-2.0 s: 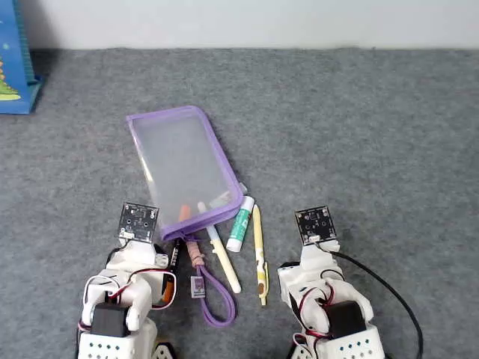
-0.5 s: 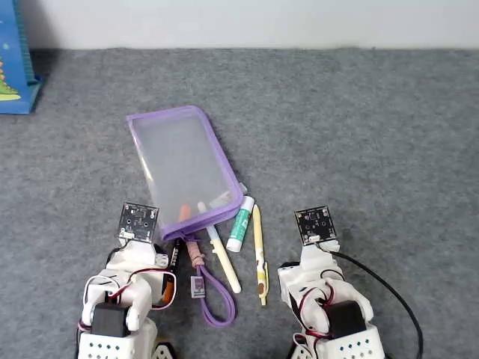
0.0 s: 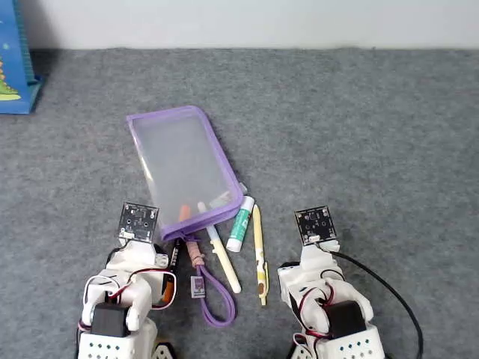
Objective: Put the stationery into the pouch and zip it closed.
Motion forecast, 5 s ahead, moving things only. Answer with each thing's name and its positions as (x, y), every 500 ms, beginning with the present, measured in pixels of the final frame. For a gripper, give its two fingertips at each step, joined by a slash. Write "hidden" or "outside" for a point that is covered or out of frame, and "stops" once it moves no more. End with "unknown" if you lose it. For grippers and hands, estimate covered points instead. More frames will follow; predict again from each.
translucent purple zipper pouch: (185, 171) (185, 171) (185, 171) (185, 171) (185, 171) (185, 171) (185, 171) (185, 174) (185, 177) (188, 179) (193, 178)
left gripper: (144, 238)/(151, 239) (144, 238)/(151, 239) (122, 238)/(130, 238) (103, 239)/(111, 238) (95, 241)/(103, 240) (87, 244)/(95, 241) (80, 245)/(88, 242) (80, 245)/(88, 242) (80, 245)/(88, 242) (86, 243)/(105, 240) (101, 236)/(146, 234)
right gripper: (299, 254)/(308, 252) (299, 254)/(308, 252) (299, 254)/(308, 252) (292, 253)/(302, 250) (258, 252)/(272, 242) (223, 251)/(242, 235) (196, 251)/(218, 230) (198, 255)/(217, 238) (199, 259)/(215, 245) (203, 258)/(218, 244) (210, 249)/(228, 232)

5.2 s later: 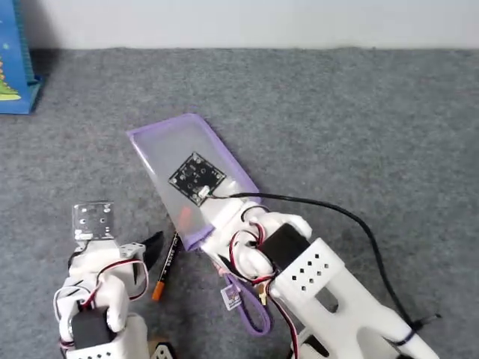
translucent purple zipper pouch: (195, 178) (195, 178) (194, 178) (193, 177) (192, 177) (192, 173) (192, 168) (190, 169) (190, 169) (190, 169) (184, 172)
left gripper: (107, 233)/(162, 231) (93, 235)/(148, 229) (91, 236)/(146, 229) (91, 236)/(146, 229) (91, 236)/(146, 229) (108, 232)/(163, 231) (129, 227)/(185, 233) (136, 224)/(190, 231) (133, 222)/(188, 227) (127, 219)/(184, 221) (144, 219)/(165, 225)
right gripper: (213, 245)/(232, 227) (209, 261)/(229, 242) (208, 266)/(227, 248) (209, 265)/(223, 252) (210, 264)/(219, 256) (207, 248)/(215, 240) (203, 229)/(211, 222) (198, 234)/(207, 227) (201, 238)/(209, 230) (205, 240)/(213, 233) (198, 251)/(207, 243)

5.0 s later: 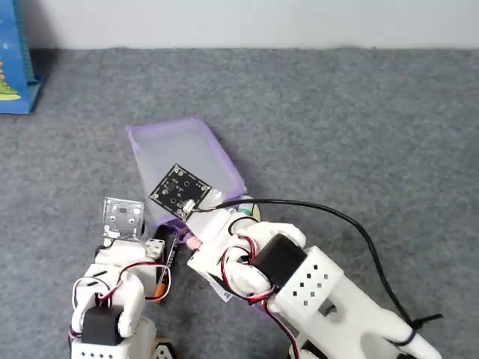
translucent purple zipper pouch: (184, 172) (184, 175) (183, 178) (189, 180) (193, 185) (181, 191) (159, 195) (146, 198) (145, 199) (141, 199) (138, 199)
left gripper: (144, 219)/(165, 225) (140, 222)/(154, 225) (136, 225)/(143, 224) (142, 226)/(150, 224) (147, 228)/(158, 225) (131, 227)/(140, 226) (110, 222)/(119, 220) (98, 220)/(107, 219) (98, 223)/(107, 222) (94, 224)/(103, 223) (90, 221)/(99, 220)
right gripper: (198, 251)/(207, 243) (226, 238)/(235, 231) (253, 225)/(262, 219) (257, 228)/(266, 222) (254, 236)/(264, 229) (256, 236)/(269, 229) (252, 230)/(273, 220) (248, 230)/(275, 218) (247, 237)/(267, 229) (251, 237)/(260, 234) (256, 226)/(265, 223)

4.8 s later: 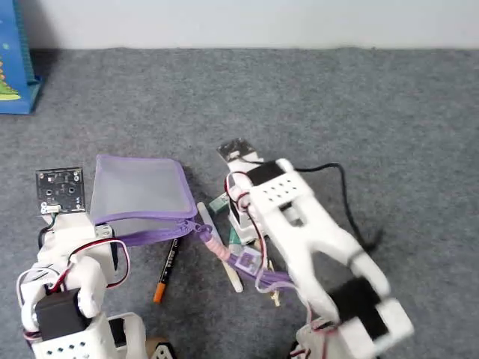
translucent purple zipper pouch: (141, 199) (133, 199) (131, 183) (138, 175) (145, 167) (153, 159) (155, 159) (147, 162) (139, 166) stops
yellow patterned click pen: (264, 254) (271, 240) (248, 166) (216, 158) (184, 149) (153, 141) hidden (158, 162) (157, 164) stops
left gripper: (94, 224)/(103, 223) (85, 217)/(94, 215) (84, 188)/(92, 190) (93, 177)/(101, 179) (103, 165)/(110, 168) (112, 153)/(118, 157) (116, 153)/(122, 157) (103, 155)/(110, 159) (92, 159)/(98, 162) (91, 162)/(98, 166) (92, 163)/(99, 167)
right gripper: (254, 233)/(263, 230) (258, 216)/(268, 212) (240, 161)/(254, 155) (208, 156)/(223, 149) (176, 150)/(192, 143) (144, 145)/(161, 138) (153, 141)/(175, 122) (215, 153)/(242, 139) (241, 194)/(269, 186) (232, 216)/(253, 212) (229, 210)/(245, 208)

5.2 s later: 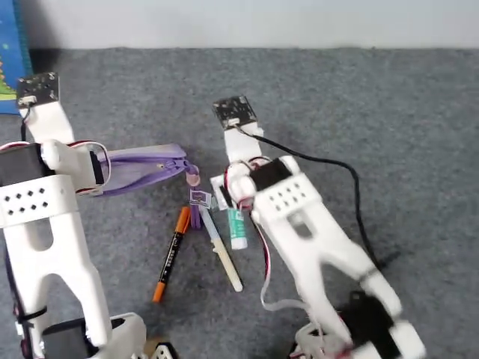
green and white glue stick: (237, 221) (196, 196) (160, 173) (145, 161) (137, 161) (134, 169) (132, 175) stops
right gripper: (227, 206)/(242, 203) (180, 184)/(195, 173) (140, 162)/(156, 144) (127, 152)/(143, 134) (120, 155)/(135, 138) (141, 144)/(159, 127) (185, 155)/(207, 147) (220, 187)/(245, 190) (218, 189)/(242, 198) (219, 187)/(241, 197) (220, 186)/(241, 196)

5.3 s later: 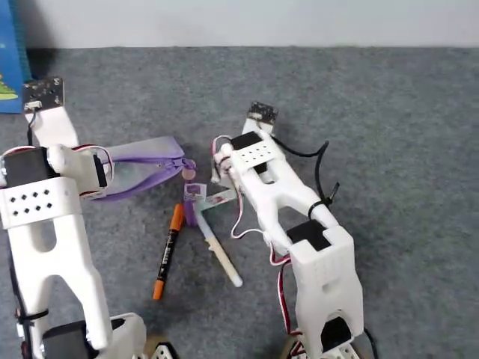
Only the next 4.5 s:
small mint and white pencil lead case: (219, 199) (213, 202) (207, 206) (201, 209) (217, 197) (212, 187) (193, 179) (173, 171) (156, 168) (144, 169)
right gripper: (222, 185)/(241, 195) (216, 187)/(233, 197) (210, 190)/(224, 199) (204, 193)/(216, 200) (218, 180)/(231, 186) (212, 167)/(225, 171) (193, 155)/(207, 155) (173, 143)/(188, 139) (152, 147)/(166, 138) (134, 158)/(146, 146)

